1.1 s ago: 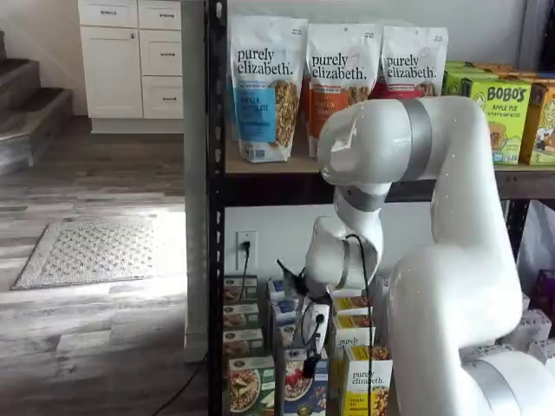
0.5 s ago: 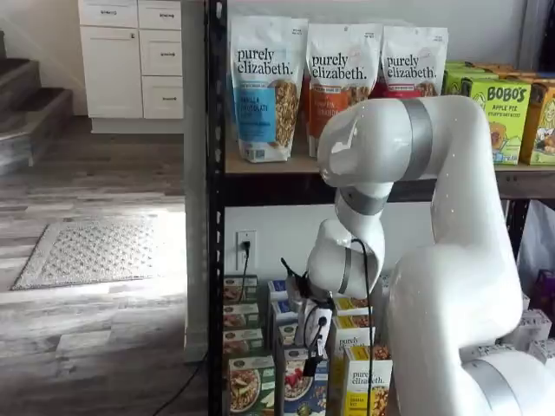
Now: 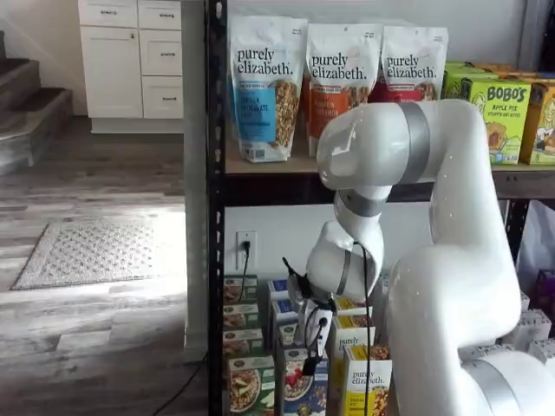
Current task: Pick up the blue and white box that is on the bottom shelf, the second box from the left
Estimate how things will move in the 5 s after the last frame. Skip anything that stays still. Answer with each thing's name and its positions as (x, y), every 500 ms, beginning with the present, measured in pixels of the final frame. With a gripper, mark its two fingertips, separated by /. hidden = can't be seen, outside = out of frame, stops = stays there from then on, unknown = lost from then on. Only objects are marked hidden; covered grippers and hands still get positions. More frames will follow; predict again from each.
robot gripper: (309, 374)/(316, 360) (308, 370)/(314, 357) (304, 370)/(310, 357) (298, 371)/(306, 359) (299, 372)/(306, 359) (303, 371)/(309, 360) (305, 374)/(311, 362) (306, 379)/(312, 367) (306, 382)/(312, 370) (306, 384)/(313, 372) (306, 386)/(313, 375)

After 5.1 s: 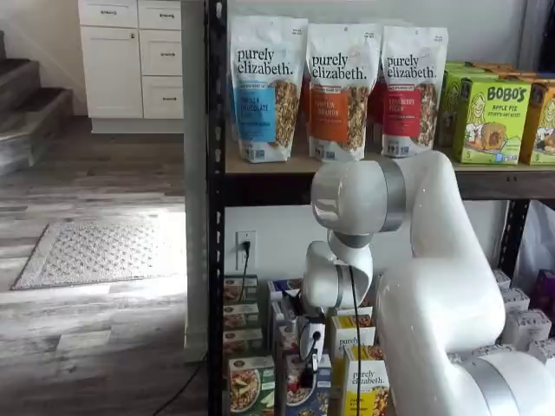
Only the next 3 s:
blue and white cereal box: (307, 391) (309, 392) (312, 393) (314, 394) (322, 388) (330, 382) (338, 376)
robot gripper: (306, 387)/(313, 375) (308, 387)/(315, 376) (311, 388)/(318, 377) (313, 388)/(320, 378) (321, 380)/(328, 369) (329, 371)/(336, 361) (336, 362)/(344, 353)

